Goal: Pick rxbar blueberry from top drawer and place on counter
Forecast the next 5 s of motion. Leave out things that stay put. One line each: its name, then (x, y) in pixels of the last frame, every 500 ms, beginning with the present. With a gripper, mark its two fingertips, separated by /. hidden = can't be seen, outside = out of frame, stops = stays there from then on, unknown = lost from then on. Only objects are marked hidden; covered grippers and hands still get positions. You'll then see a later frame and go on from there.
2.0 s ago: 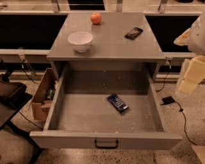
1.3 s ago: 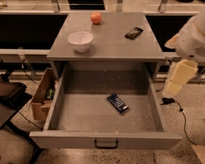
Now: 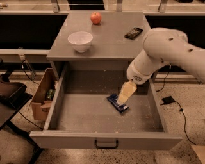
blue snack bar: (118, 103) (118, 103) (118, 103) (118, 103) (118, 103) (118, 103) (118, 103) (120, 101) (121, 101) (121, 102) (127, 97)
robot gripper with yellow fingers: (120, 103)/(131, 74) (115, 107)/(127, 81) (110, 111)/(123, 88) (113, 110)/(126, 90) (115, 113)/(128, 94) (113, 113)/(126, 96) (113, 112)/(123, 99) (117, 106)/(122, 100) (118, 105)/(122, 100) (119, 106)/(123, 101) (124, 101)/(128, 97)

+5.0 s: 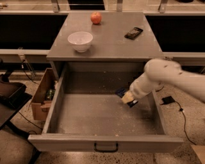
blue snack bar: (127, 97) (138, 86) (147, 73) (158, 56) (162, 42) (150, 37) (136, 29) (118, 30) (112, 36) (110, 40) (109, 39)
robot gripper with yellow fingers: (124, 101)/(128, 97) (135, 89)/(139, 85) (144, 75)/(148, 71) (155, 58)/(159, 54) (159, 44)/(163, 40) (148, 39)/(151, 35) (134, 31)/(137, 28) (116, 33)/(119, 29) (109, 38)/(113, 34) (106, 42)/(110, 38) (106, 41)/(110, 37)

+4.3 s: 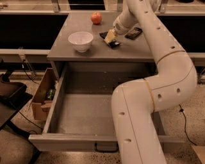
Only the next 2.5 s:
robot gripper with yellow fingers: (107, 42)/(111, 38) (106, 41)/(110, 38) (105, 41)/(109, 37) (103, 41)/(110, 36) (99, 42)/(116, 33) (103, 33)/(120, 22)

